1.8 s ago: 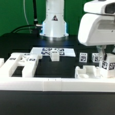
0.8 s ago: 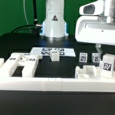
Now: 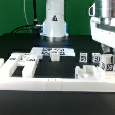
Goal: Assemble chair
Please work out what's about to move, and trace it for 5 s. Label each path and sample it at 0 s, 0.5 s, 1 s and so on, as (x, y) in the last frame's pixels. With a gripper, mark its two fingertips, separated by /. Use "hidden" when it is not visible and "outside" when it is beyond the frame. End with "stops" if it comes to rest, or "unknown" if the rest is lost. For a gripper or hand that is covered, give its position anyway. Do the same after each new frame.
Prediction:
gripper: (109, 59)/(114, 62) (105, 57)/outside (102, 58)/outside (99, 60)/outside (99, 62)/outside (104, 62)/outside (109, 63)/(113, 57) (112, 66)/(105, 58) (109, 64)/(104, 60) (107, 64)/(105, 60) (104, 63)/(108, 61)

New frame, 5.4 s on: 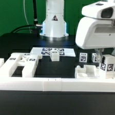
white chair leg: (108, 68) (108, 68) (107, 68) (105, 68) (106, 68) (106, 68) (106, 68) (106, 68) (107, 68) (108, 68) (104, 68)
white chair seat: (95, 73) (95, 74) (94, 74) (94, 73) (94, 73) (94, 73) (94, 73) (94, 73) (94, 73) (95, 73) (92, 73)
gripper: (103, 62)/(110, 61) (103, 62)/(113, 62) (103, 61)/(113, 63) (104, 61)/(111, 63) (103, 60)/(114, 64) (98, 60)/outside (98, 60)/outside (98, 61)/outside (102, 61)/(114, 60) (103, 61)/(113, 60) (98, 60)/(108, 61)

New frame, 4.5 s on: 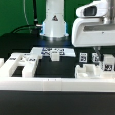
white chair leg: (108, 68) (104, 68) (101, 68) stops
white chair seat: (95, 73) (92, 73) (90, 73) stops
gripper: (103, 61)/(113, 60) (98, 60)/(108, 61) (87, 51)/(111, 52) (80, 45)/(103, 45) (70, 46)/(91, 46) (57, 48)/(77, 48) (52, 51)/(71, 51) (50, 52)/(69, 52) (51, 53)/(68, 52) (50, 52)/(66, 52) (49, 53)/(66, 53)

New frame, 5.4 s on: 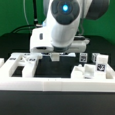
white chair leg: (55, 55) hidden hidden hidden hidden hidden (63, 46) (66, 47) (73, 46) (80, 46) (81, 50)
gripper: (48, 54)/(64, 54) (49, 54)/(65, 54) (53, 55)/(60, 55) (54, 53)/(61, 53) (56, 44)/(63, 44) (59, 43)/(66, 43) (60, 42)/(68, 42) (65, 38)/(74, 38) (67, 38)/(76, 38) (75, 34)/(85, 34) (77, 37)/(87, 37)

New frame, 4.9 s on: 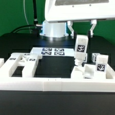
white chair leg: (81, 50) (80, 50) (81, 56) (80, 58) (80, 60) (80, 62) (78, 64) stops
gripper: (77, 37)/(87, 36) (76, 38)/(86, 38) (77, 44)/(87, 44) (76, 46)/(86, 46) (76, 48)/(86, 48) (76, 51)/(86, 51) (71, 51)/(91, 51) (65, 42)/(89, 41) (65, 42)/(88, 42) (63, 45)/(86, 44) (68, 48)/(91, 47)

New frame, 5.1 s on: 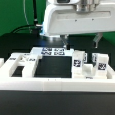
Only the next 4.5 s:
white chair leg: (102, 66) (102, 66) (102, 66) (102, 66) (102, 66) (105, 66) (107, 66) stops
white chair leg: (78, 64) (78, 64) (78, 64) (78, 64) (77, 64) (81, 65) (84, 65) (84, 65) stops
white chair seat: (89, 73) (89, 73) (89, 73) (89, 73) (88, 73) (91, 73) (93, 73) stops
gripper: (69, 49)/(91, 47) (69, 52)/(86, 48) (72, 56)/(80, 50) (72, 58)/(79, 53) (75, 57)/(79, 54) (77, 57)/(83, 55) (80, 56)/(89, 56) (80, 56)/(90, 57) (80, 55)/(90, 58) (82, 56)/(87, 58)

